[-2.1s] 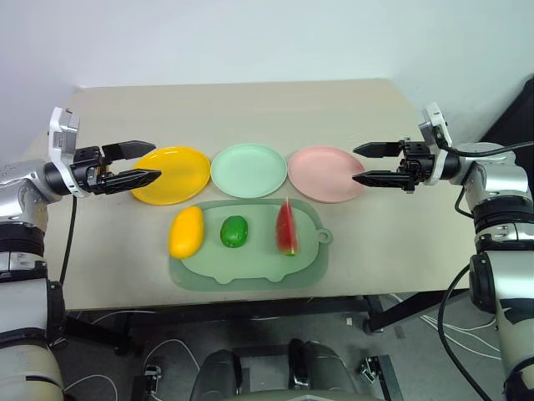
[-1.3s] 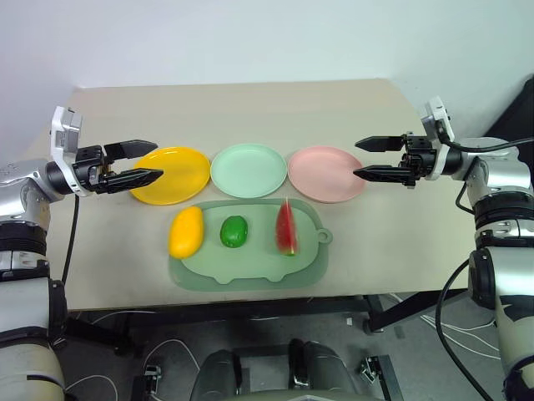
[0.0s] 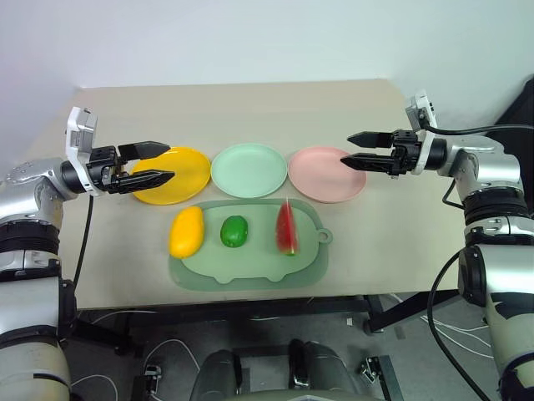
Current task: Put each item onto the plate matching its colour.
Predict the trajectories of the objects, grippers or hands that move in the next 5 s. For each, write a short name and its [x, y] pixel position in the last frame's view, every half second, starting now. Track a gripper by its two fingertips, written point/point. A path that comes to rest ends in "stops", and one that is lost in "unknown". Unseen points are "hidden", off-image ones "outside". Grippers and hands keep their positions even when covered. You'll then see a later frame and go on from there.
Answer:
left gripper: [170, 147]/[175, 174] [174, 144]/[178, 171] [177, 143]/[182, 170] [178, 143]/[184, 171] [173, 161]/[176, 191] [174, 187]/[174, 218] [176, 188]/[176, 219] [183, 186]/[183, 217] [187, 184]/[187, 214] stops
right gripper: [340, 160]/[347, 139] [338, 145]/[350, 126] [340, 118]/[364, 109] [340, 107]/[370, 104] [320, 146]/[347, 142] [302, 179]/[325, 178] [295, 195]/[316, 198] [296, 200]/[317, 204] [275, 212]/[296, 214] [275, 237]/[291, 234] [273, 225]/[290, 228]

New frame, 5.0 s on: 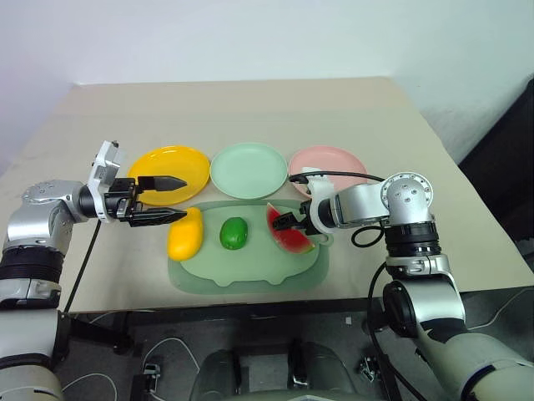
red watermelon slice: [288, 231] [293, 236] [289, 231] [287, 235] [282, 242] [286, 221] [299, 182] [324, 150] [336, 164] [330, 166] [325, 165]
left gripper: [188, 184]/[188, 214] [188, 184]/[188, 214] [188, 184]/[188, 214] [188, 184]/[188, 214] [188, 184]/[188, 214] [187, 184]/[187, 214] [186, 184]/[187, 214] [184, 184]/[185, 213] [183, 185]/[183, 216] [178, 185]/[177, 216] [175, 187]/[175, 218]
right gripper: [273, 225]/[290, 228] [279, 238]/[295, 236] [271, 239]/[289, 232] [268, 243]/[284, 234] [271, 249]/[282, 241] [275, 226]/[286, 221] [286, 189]/[297, 184] [313, 156]/[322, 155] [326, 169]/[335, 167] [320, 171]/[330, 170] [314, 174]/[330, 170]

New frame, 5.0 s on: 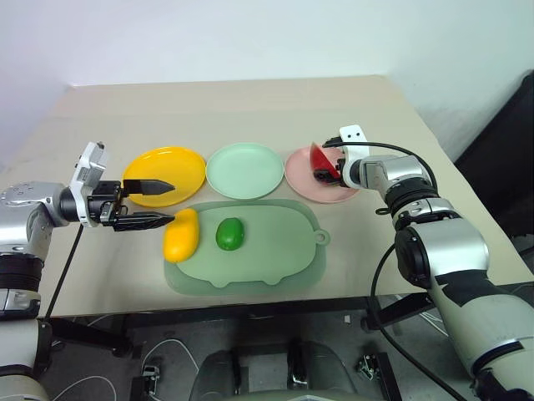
left gripper: [175, 187]/[175, 218] [173, 189]/[173, 219] [170, 191]/[170, 221] [162, 198]/[162, 229] [152, 205]/[151, 238] [142, 212]/[141, 245] [139, 215]/[138, 249] [140, 212]/[139, 247] [141, 209]/[140, 243] [142, 208]/[142, 241] [145, 208]/[145, 241]
right gripper: [314, 174]/[330, 170] [311, 152]/[333, 150] [308, 126]/[334, 125] [299, 101]/[319, 105] [285, 117]/[297, 124] [267, 186]/[279, 183] [243, 224]/[259, 203] [231, 223]/[248, 198] [224, 213]/[245, 196] [235, 202]/[255, 200] [233, 201]/[255, 203]

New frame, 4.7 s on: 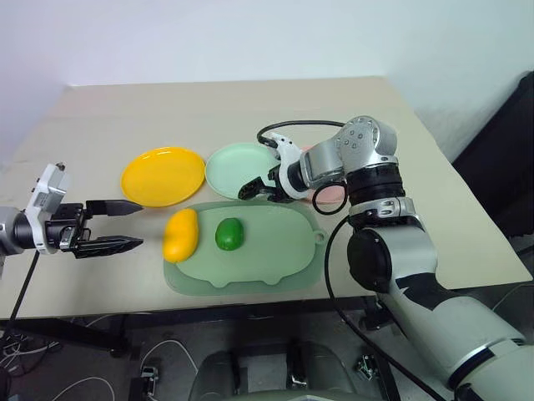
green lime: [229, 234] [229, 234] [227, 235] [226, 235] [225, 236] [227, 232] [229, 230] [227, 232] [226, 235] [223, 236] [218, 236]
right gripper: [239, 197]/[259, 198] [229, 204]/[252, 206] [224, 217]/[246, 217] [218, 230]/[241, 228] [217, 229]/[239, 231] [224, 220]/[245, 226] [227, 218]/[247, 223] [223, 223]/[244, 226] [219, 227]/[240, 229] [215, 230]/[237, 231] [210, 233]/[233, 233]

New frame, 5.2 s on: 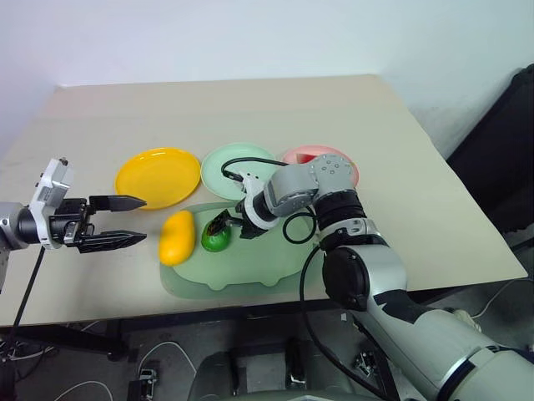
green lime: [216, 236] [217, 236] [217, 236] [217, 236] [218, 236] [226, 231] [225, 234] [209, 249] stops
right gripper: [208, 234]/[231, 234] [212, 223]/[234, 229] [216, 220]/[239, 225] [214, 219]/[237, 222] [217, 222]/[238, 224] [232, 219]/[252, 219] [259, 219]/[279, 216] [219, 197]/[243, 200] [212, 234]/[234, 228] [206, 262]/[228, 249] [196, 253]/[219, 247]

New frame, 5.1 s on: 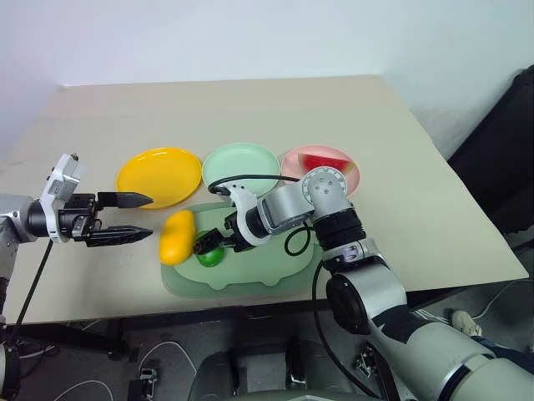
green lime: [209, 249] [209, 248] [211, 247] [211, 246] [210, 246] [211, 246] [214, 243] [229, 234] [244, 225] [241, 226] [239, 227]
right gripper: [194, 251]/[217, 246] [199, 249]/[221, 245] [203, 244]/[225, 244] [205, 241]/[226, 244] [205, 242]/[223, 245] [209, 242]/[219, 245] [210, 240]/[220, 242] [226, 232]/[235, 233] [241, 225]/[249, 223] [232, 228]/[246, 225] [224, 231]/[244, 226]

